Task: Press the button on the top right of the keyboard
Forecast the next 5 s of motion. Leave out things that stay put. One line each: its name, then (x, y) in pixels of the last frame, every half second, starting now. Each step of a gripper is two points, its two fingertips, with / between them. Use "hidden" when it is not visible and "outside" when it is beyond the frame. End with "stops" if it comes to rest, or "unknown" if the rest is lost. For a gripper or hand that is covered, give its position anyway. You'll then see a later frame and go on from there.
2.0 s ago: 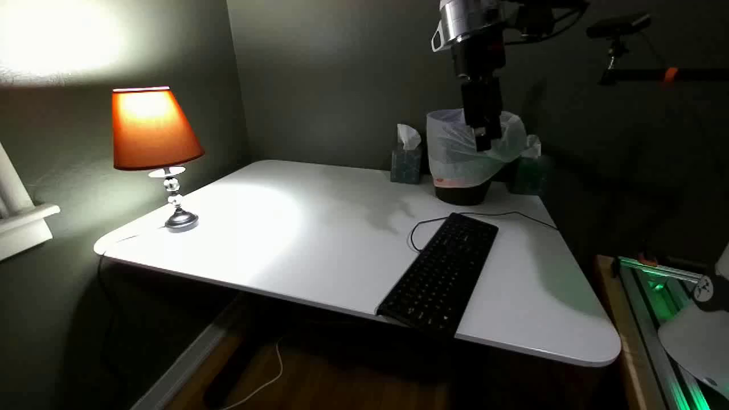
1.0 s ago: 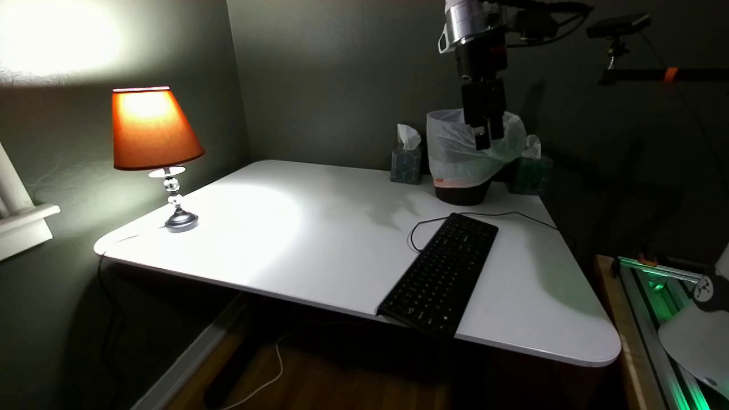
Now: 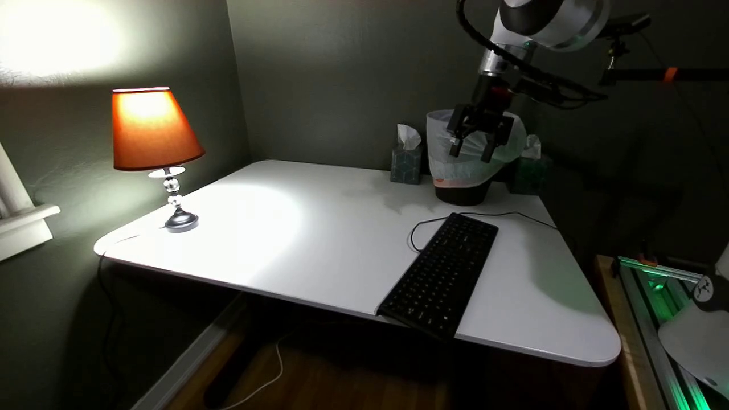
gripper: (484, 162)/(455, 158) (480, 176)/(464, 172) (470, 186)/(470, 186) (469, 194)/(469, 194) (464, 198)/(464, 197) (461, 205)/(460, 205) (460, 210)/(460, 210) (462, 212)/(462, 212) (463, 214)/(463, 214) stops

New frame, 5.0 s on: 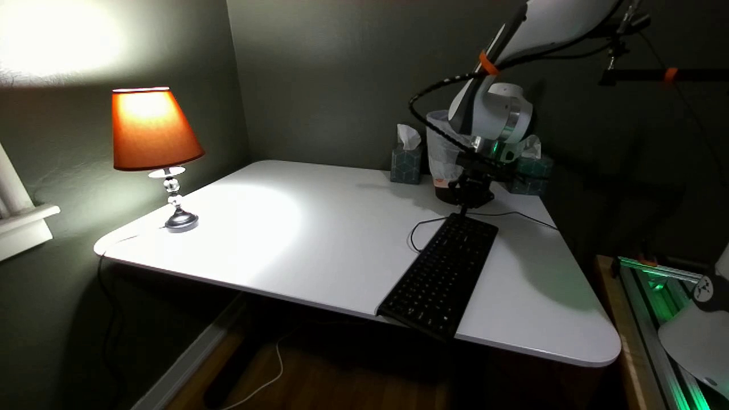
gripper: (462, 218)/(461, 218) (460, 220)/(459, 220) (460, 220)/(459, 220) (459, 220)/(459, 220) (459, 220)/(459, 220) (456, 219)/(455, 219) (458, 217)/(448, 214) (473, 215)/(446, 209) (485, 206)/(453, 202) (490, 198)/(458, 196) (488, 190)/(455, 190)

